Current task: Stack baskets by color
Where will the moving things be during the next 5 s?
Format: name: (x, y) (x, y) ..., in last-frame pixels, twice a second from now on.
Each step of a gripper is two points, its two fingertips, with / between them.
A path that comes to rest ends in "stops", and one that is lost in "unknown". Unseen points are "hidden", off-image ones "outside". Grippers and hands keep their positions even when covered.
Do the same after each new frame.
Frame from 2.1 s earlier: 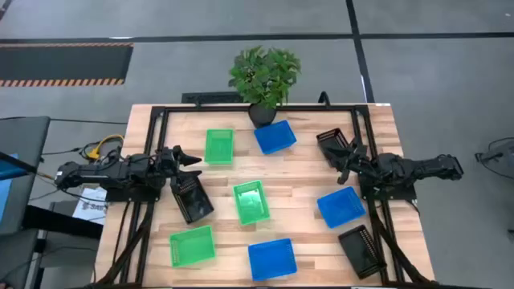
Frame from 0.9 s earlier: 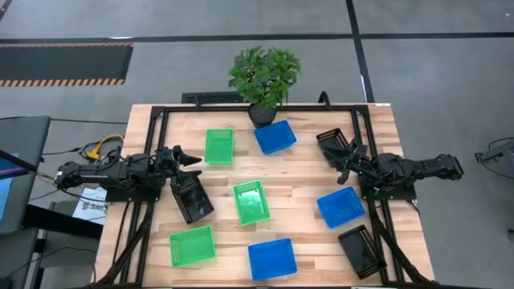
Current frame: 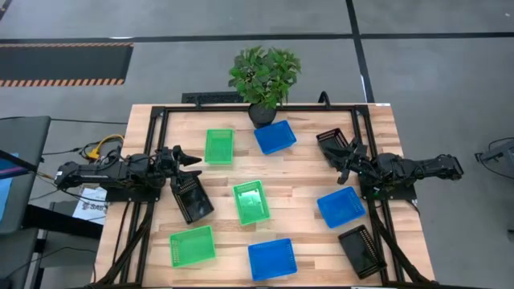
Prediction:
robot's left gripper: (202, 161)/(202, 172) (198, 149)/(201, 160) (196, 147)/(199, 153) (194, 144)/(197, 148) (189, 138)/(192, 140) (184, 131)/(178, 131) (179, 123)/(183, 125) (183, 125)/(191, 128) stops
robot's right gripper: (324, 153)/(326, 148) (324, 153)/(326, 148) (324, 152)/(326, 146) (326, 148)/(327, 146) (326, 148)/(326, 146) (347, 124)/(347, 121) (335, 125)/(344, 122) (300, 146)/(308, 141) (274, 146)/(282, 142) (273, 162)/(280, 156) (312, 176)/(321, 171)

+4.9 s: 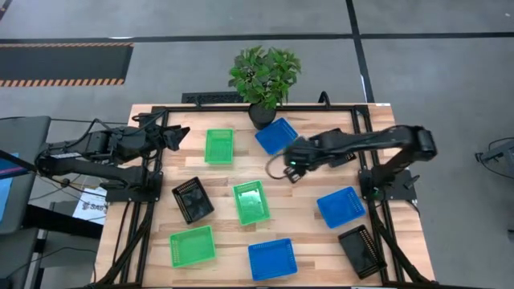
blue plastic basket: (341, 207) (341, 207) (341, 207) (341, 207) (341, 207) (341, 207) (340, 209) (317, 198) (288, 147) (282, 132) (278, 135)
robot's right gripper: (300, 170)/(308, 164) (332, 198)/(336, 188) (339, 206)/(340, 195) (337, 206)/(337, 202) (333, 209)/(333, 208) (332, 203)/(330, 192) (335, 198)/(334, 195) (321, 190)/(321, 190) (296, 142)/(296, 142) (283, 142)/(283, 143) (282, 145)/(283, 146)

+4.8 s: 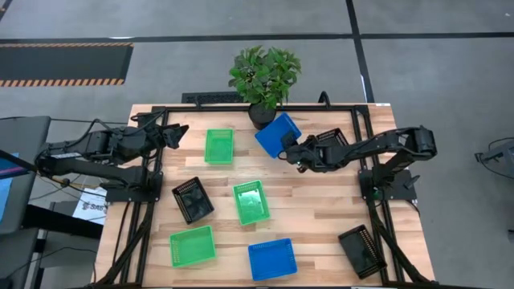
black plastic basket: (362, 251) (362, 251) (362, 251) (362, 251) (362, 251) (362, 251) (362, 251) (352, 221) (339, 182) (325, 144) (325, 139)
robot's right gripper: (282, 145)/(283, 146) (284, 143)/(286, 146) (283, 139)/(287, 145) (289, 138)/(297, 140) (334, 213)/(340, 207) (355, 236)/(357, 224) (353, 237)/(354, 224) (351, 231)/(351, 231) (331, 192)/(331, 192) (330, 148)/(330, 148) (344, 146)/(344, 146)

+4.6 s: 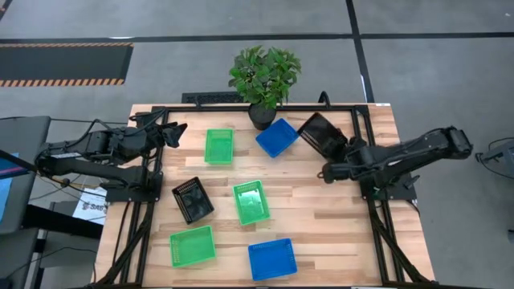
black plastic basket: (323, 136) (326, 139) (329, 142) (331, 144) (330, 148) stops
robot's left gripper: (178, 123)/(187, 124) (178, 123)/(187, 124) (178, 123)/(187, 125) (180, 125)/(188, 127) (180, 125)/(189, 127) (180, 125)/(189, 127) (188, 136)/(197, 141) (198, 152)/(208, 158) (188, 135)/(197, 141) (177, 124)/(187, 129) (175, 122)/(185, 127)
robot's right gripper: (332, 146)/(332, 146) (345, 146)/(345, 147) (346, 151)/(347, 152) (343, 156)/(344, 157) (343, 156)/(347, 158) (340, 148)/(352, 153) (306, 163)/(315, 159) (284, 182)/(293, 177) (266, 186)/(274, 180) (258, 189)/(265, 182) (262, 190)/(269, 183)

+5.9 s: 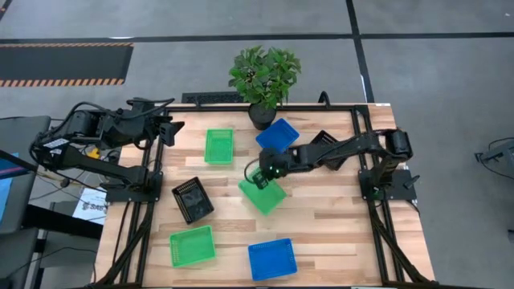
green plastic basket: (263, 190) (227, 154) (222, 143) (222, 139) (222, 140) (222, 143) (222, 147) stops
robot's left gripper: (173, 118)/(184, 123) (164, 110)/(175, 113) (158, 107)/(170, 110) (158, 107)/(170, 110) (157, 105)/(169, 108) (157, 105)/(169, 108) (157, 104)/(168, 107) (156, 104)/(168, 107) (155, 105)/(168, 108) (156, 105)/(168, 108) (171, 109)/(183, 115)
robot's right gripper: (260, 172)/(260, 172) (236, 138)/(236, 138) (226, 131)/(227, 131) (234, 125)/(235, 126) (231, 131)/(232, 132) (230, 128)/(231, 128) (229, 129)/(233, 130) (224, 132)/(231, 131) (230, 134)/(236, 130) (236, 140)/(242, 137) (237, 143)/(242, 140)

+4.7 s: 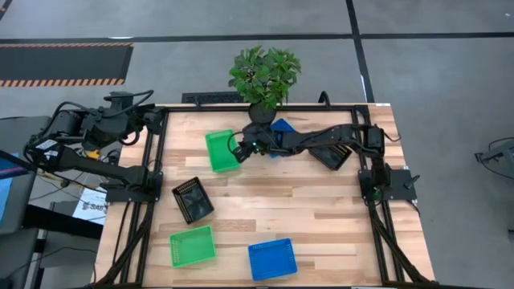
green plastic basket: (222, 151) (222, 151) (222, 151) (222, 151) (222, 150) (220, 141) (220, 136) (223, 135) (225, 134) stops
green plastic basket: (222, 152) (222, 152) (222, 152) (222, 152) (222, 151) (220, 144) (220, 139) (223, 138) (225, 136) stops
robot's left gripper: (156, 105)/(168, 108) (185, 112)/(198, 120) (214, 117)/(221, 128) (216, 129)/(221, 138) (212, 131)/(217, 139) (209, 122)/(213, 129) (212, 116)/(214, 120) (212, 120)/(212, 120) stops
robot's right gripper: (237, 144)/(242, 140) (247, 135)/(252, 131) (285, 118)/(290, 114) (289, 120)/(295, 116) (288, 123)/(293, 119) (287, 122)/(292, 118) (287, 125)/(292, 121) stops

